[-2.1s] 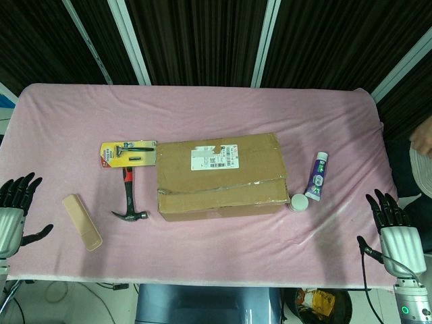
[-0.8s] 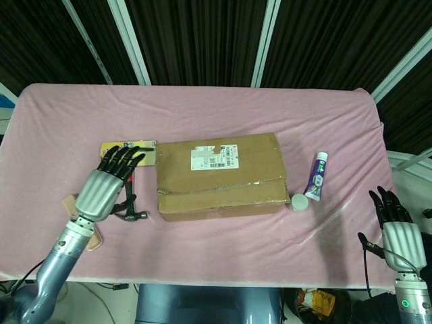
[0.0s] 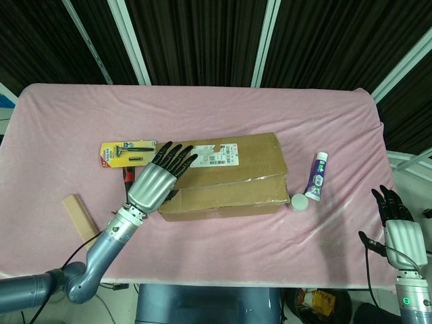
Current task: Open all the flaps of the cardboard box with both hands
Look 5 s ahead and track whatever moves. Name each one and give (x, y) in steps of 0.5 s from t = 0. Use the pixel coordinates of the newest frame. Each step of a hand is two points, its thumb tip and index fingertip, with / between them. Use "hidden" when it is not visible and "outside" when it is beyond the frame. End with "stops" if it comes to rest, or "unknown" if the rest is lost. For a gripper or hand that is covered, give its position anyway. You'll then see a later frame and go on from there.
brown cardboard box: (221, 178) (221, 176) (219, 154) (221, 174) (221, 178) stops
left robot hand: (178, 190)/(197, 155) (174, 140)/(192, 106) (149, 111)/(159, 73) (100, 163)/(97, 116) (71, 203)/(65, 157) (65, 215)/(60, 169) stops
right robot hand: (360, 232)/(373, 190) (360, 232)/(374, 189) (362, 231)/(376, 189) (360, 223)/(375, 179) (338, 193)/(335, 156) (295, 164)/(280, 139) (243, 140)/(226, 128) (232, 141)/(218, 134) (234, 145)/(222, 141) (233, 149)/(221, 147) (232, 154)/(220, 151)

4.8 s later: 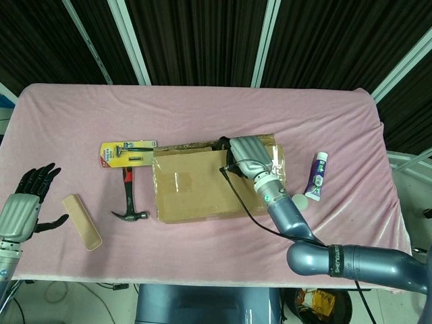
brown cardboard box: (219, 180) (219, 180) (218, 180) (218, 180) (218, 180) (221, 194) (220, 193) (220, 193) (220, 193) (220, 193) (216, 192)
left robot hand: (67, 215)/(61, 169) (67, 216)/(62, 169) (67, 216)/(61, 169) (67, 216)/(61, 170) (67, 216)/(61, 170) (72, 211)/(71, 168) (106, 190)/(121, 162) (178, 186)/(204, 168) (215, 188)/(237, 177) (218, 189)/(235, 182) (205, 186)/(221, 175)
right robot hand: (229, 151)/(217, 148) (236, 158)/(223, 155) (250, 167)/(237, 162) (271, 177)/(258, 173) (299, 196)/(285, 192) (317, 216)/(301, 205) (337, 208)/(323, 187) (353, 198)/(342, 176) (357, 192)/(348, 169) (359, 190)/(351, 164) (358, 190)/(352, 161)

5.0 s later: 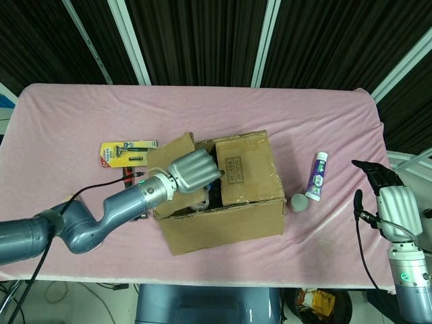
brown cardboard box: (216, 192) (215, 190) (208, 191) (207, 191) (207, 191) (207, 191) (207, 191) (207, 191) (208, 191) (210, 190) (214, 185)
left robot hand: (205, 186)/(221, 175) (157, 180)/(178, 165) (104, 189)/(122, 179) (74, 200)/(89, 163) (46, 210)/(43, 171) (37, 213)/(27, 173) (38, 212)/(28, 172) (39, 212)/(30, 172) (40, 213)/(31, 173) (41, 215)/(33, 174) (41, 216)/(33, 175)
right robot hand: (358, 190)/(352, 161) (354, 192)/(347, 164) (351, 194)/(343, 166) (331, 196)/(321, 169) (267, 196)/(251, 171) (215, 197)/(198, 178) (200, 198)/(186, 185) (210, 197)/(197, 185) (220, 197)/(208, 183) (235, 192)/(222, 166) (251, 181)/(238, 152)

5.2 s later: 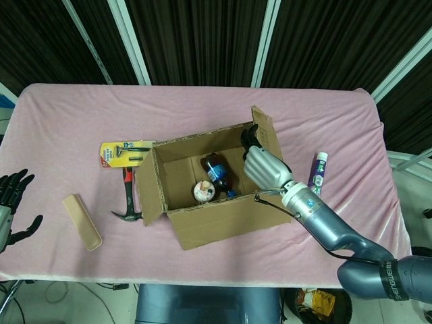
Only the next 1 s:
right robot hand: (257, 176)/(244, 150) (268, 174)/(254, 149) (285, 168)/(269, 139)

